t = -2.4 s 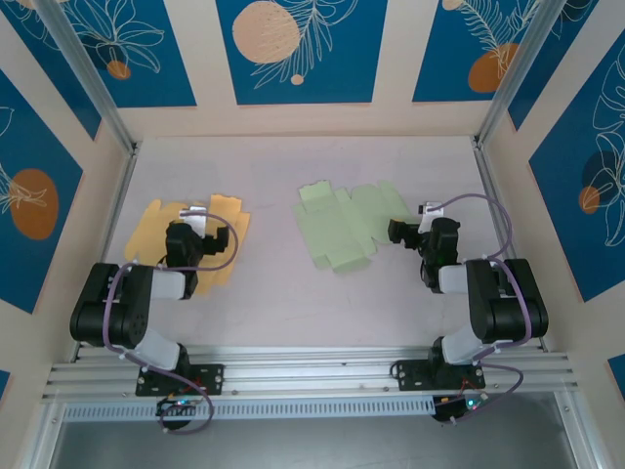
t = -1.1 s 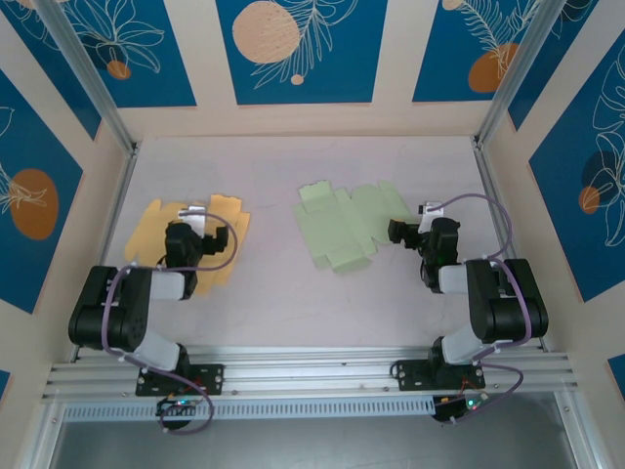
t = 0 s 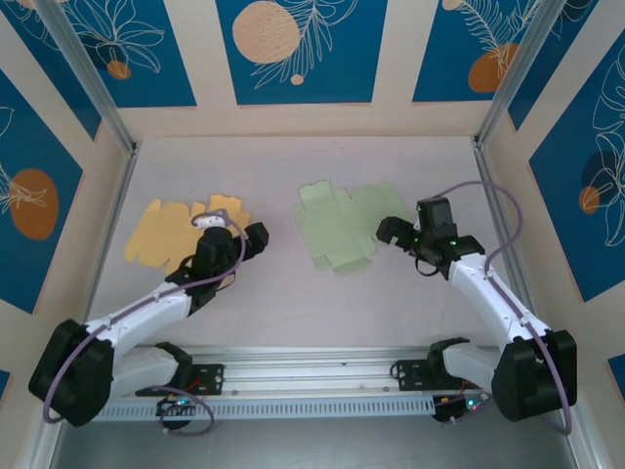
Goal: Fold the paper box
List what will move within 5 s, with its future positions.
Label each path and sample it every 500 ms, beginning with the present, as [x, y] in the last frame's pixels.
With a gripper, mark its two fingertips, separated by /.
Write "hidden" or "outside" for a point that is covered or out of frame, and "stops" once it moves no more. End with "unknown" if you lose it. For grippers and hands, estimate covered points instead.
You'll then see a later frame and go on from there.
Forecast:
green paper box blank: [350, 224] [350, 224] [345, 221] [318, 213] [310, 213] [313, 215] [321, 216] [323, 207] [321, 215] [320, 227] [327, 234]
robot's left gripper: [231, 239]/[259, 227] [249, 243]/[277, 233] [264, 246]/[290, 236] [269, 254]/[293, 242] [279, 251]/[297, 239] [282, 246]/[291, 238] [282, 240]/[283, 239] [285, 208]/[285, 208] [285, 192]/[286, 193] [301, 196]/[301, 196] [311, 204]/[311, 204]
robot's right gripper: [385, 230]/[415, 243] [356, 259]/[374, 275] [344, 259]/[349, 264] [330, 249]/[330, 250] [323, 248]/[323, 249] [326, 249]/[326, 250] [328, 252]/[328, 253] [343, 243]/[361, 259] [373, 211]/[397, 219] [387, 201]/[408, 213] [386, 188]/[398, 198]

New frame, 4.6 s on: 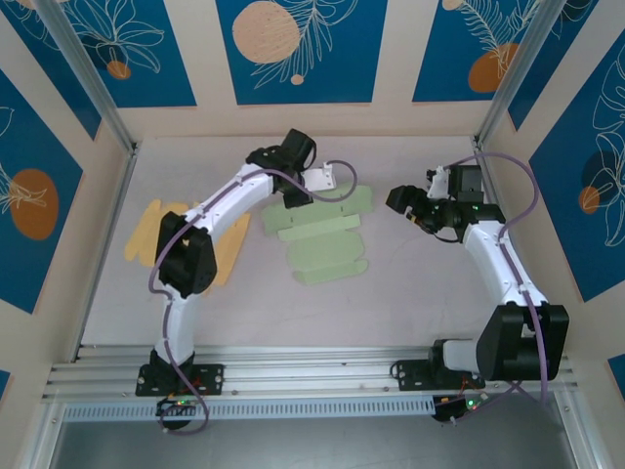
green paper box blank: [320, 230] [328, 234] [329, 229] [331, 223] stops
robot's left gripper: [306, 194]/[306, 195] [314, 199]/[314, 200] [319, 189]/[319, 190] [320, 191]/[320, 192] [322, 189]/[322, 189] [326, 188]/[326, 188] stops
robot's right gripper: [387, 201]/[407, 214] [382, 183]/[393, 192] [361, 173]/[373, 181] [349, 186]/[361, 195] [341, 184]/[352, 193] [353, 194]/[365, 204] [365, 189]/[379, 200] [368, 203]/[380, 213] [369, 212]/[379, 220] [368, 209]/[376, 217] [364, 206]/[371, 211]

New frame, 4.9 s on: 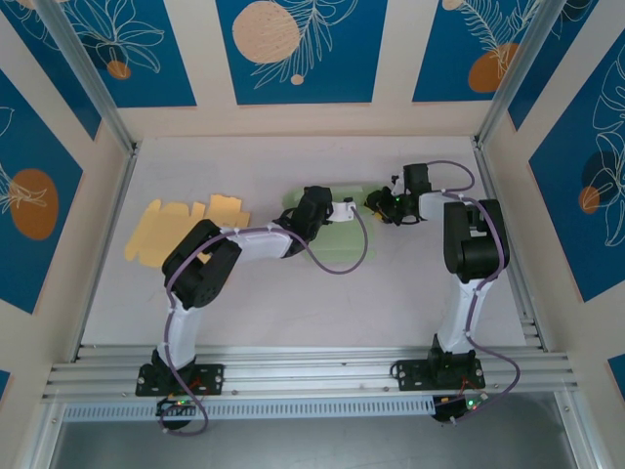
robot's right gripper: [365, 205]/[372, 211] [353, 207]/[358, 211] [348, 204]/[355, 209] [348, 202]/[356, 208] [353, 208]/[363, 215] [380, 203]/[391, 212] [401, 162]/[411, 171] [383, 174]/[391, 184] [372, 180]/[379, 189] [372, 188]/[380, 196] [371, 186]/[379, 194]

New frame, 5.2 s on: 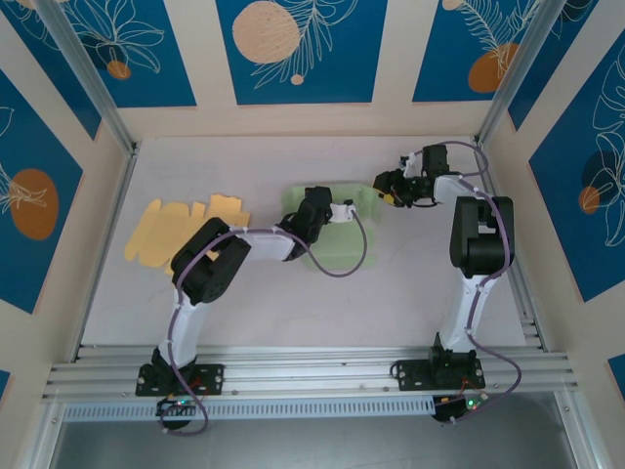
robot's left gripper: [326, 190]/[326, 190] [327, 190]/[327, 190] [326, 191]/[326, 191] [326, 191]/[326, 191] [326, 191]/[326, 192] [326, 192]/[326, 192] [327, 190]/[327, 190] [324, 172]/[333, 196] [276, 156]/[311, 176] [229, 199]/[259, 194] [260, 205]/[287, 199]
robot's right gripper: [371, 187]/[378, 194] [368, 198]/[376, 206] [364, 201]/[372, 208] [364, 210]/[373, 217] [354, 209]/[365, 214] [352, 205]/[364, 208] [355, 202]/[359, 202] [356, 208]/[358, 208] [358, 206]/[360, 206] [359, 211]/[360, 210] [362, 214]/[364, 214]

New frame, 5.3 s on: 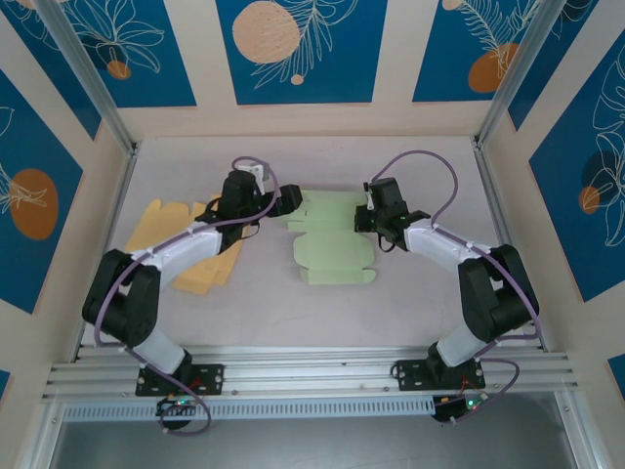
robot's left gripper: [271, 197]/[299, 193] [279, 214]/[308, 210] [262, 227]/[291, 220] [277, 244]/[295, 235] [288, 232]/[298, 226] [292, 226]/[299, 222] [301, 226]/[309, 221] [295, 229]/[306, 224] [280, 227]/[301, 224] [231, 201]/[258, 200] [244, 211]/[265, 211]

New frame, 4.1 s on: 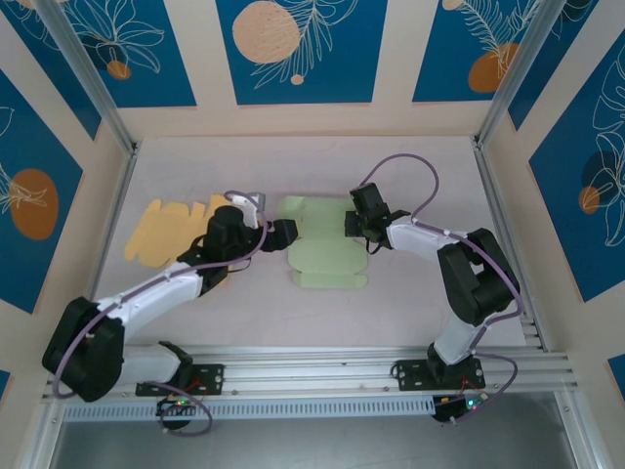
robot's left gripper: [272, 224]/[296, 224] [233, 201]/[258, 201] [247, 213]/[267, 213] [265, 198]/[282, 198] [273, 216]/[289, 216] [286, 220]/[298, 220] [287, 227]/[297, 226] [286, 228]/[298, 229] [298, 214]/[311, 218] [298, 216]/[305, 219] [295, 217]/[297, 217]

